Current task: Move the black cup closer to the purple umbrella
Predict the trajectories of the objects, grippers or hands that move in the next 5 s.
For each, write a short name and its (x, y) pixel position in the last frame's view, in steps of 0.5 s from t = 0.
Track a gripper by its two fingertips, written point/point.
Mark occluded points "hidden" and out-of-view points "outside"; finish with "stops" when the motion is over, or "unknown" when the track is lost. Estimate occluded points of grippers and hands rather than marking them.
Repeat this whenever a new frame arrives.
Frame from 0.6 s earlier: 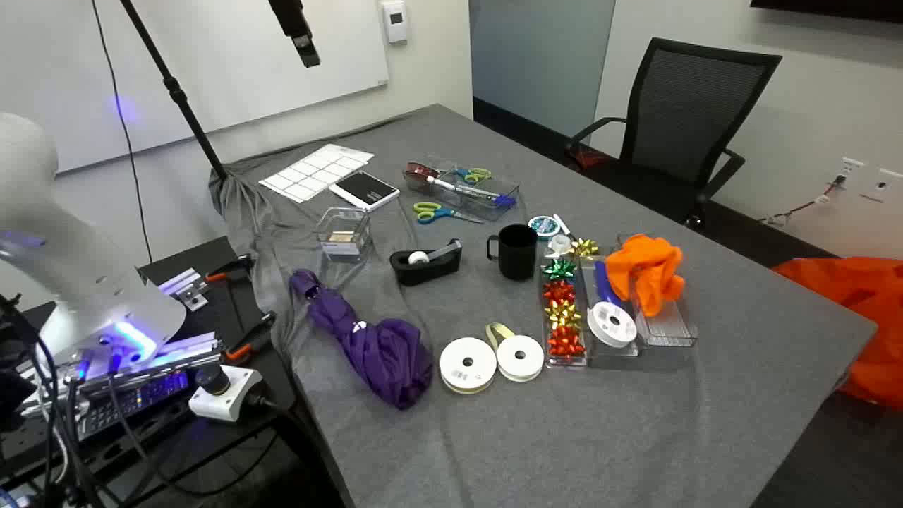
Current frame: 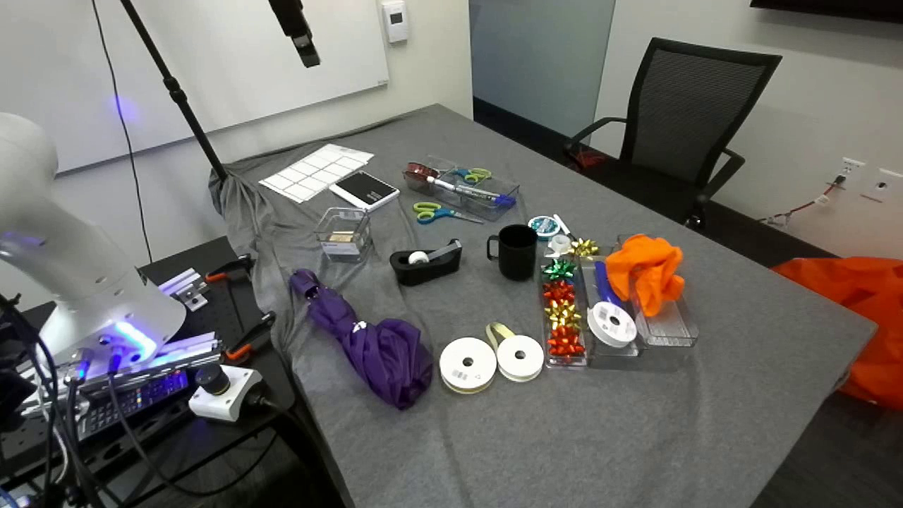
gripper: (315, 60)/(307, 39) (315, 60)/(307, 39) (315, 60)/(307, 39) (322, 60)/(315, 38) (394, 99)/(394, 72) (412, 111)/(417, 84) (422, 140)/(429, 118) (454, 187)/(460, 166) (472, 214)/(475, 189) (488, 230)/(488, 205) (494, 252)/(494, 226)

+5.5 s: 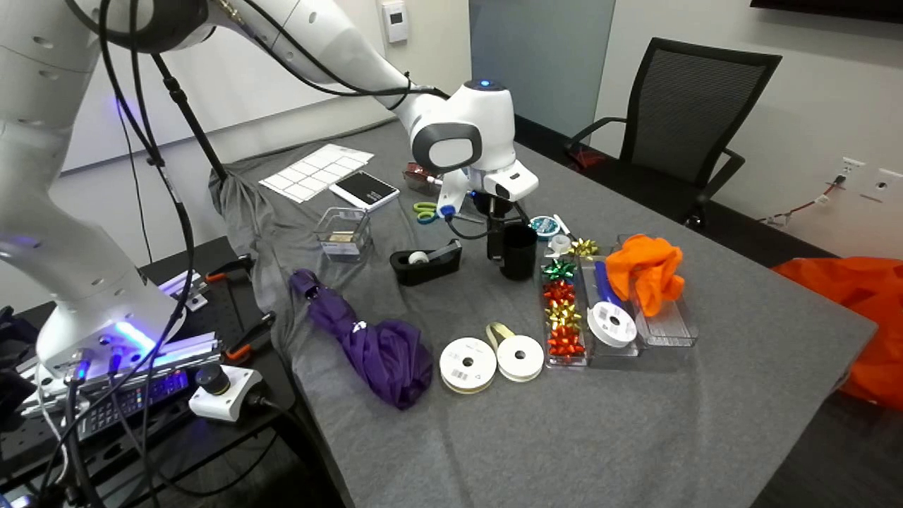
black cup: (515, 251) (515, 251) (515, 251) (515, 251) (515, 251) (515, 251) (516, 248) (516, 236) (500, 237) (471, 255) (453, 277)
gripper: (499, 264)/(499, 239) (501, 269)/(500, 244) (502, 270)/(501, 245) (498, 270)/(497, 245) (491, 271)/(491, 246) (489, 268)/(489, 256) (490, 265)/(490, 260) (492, 249)/(493, 244) (475, 248)/(476, 243) (441, 271)/(442, 265) (422, 296)/(423, 290)

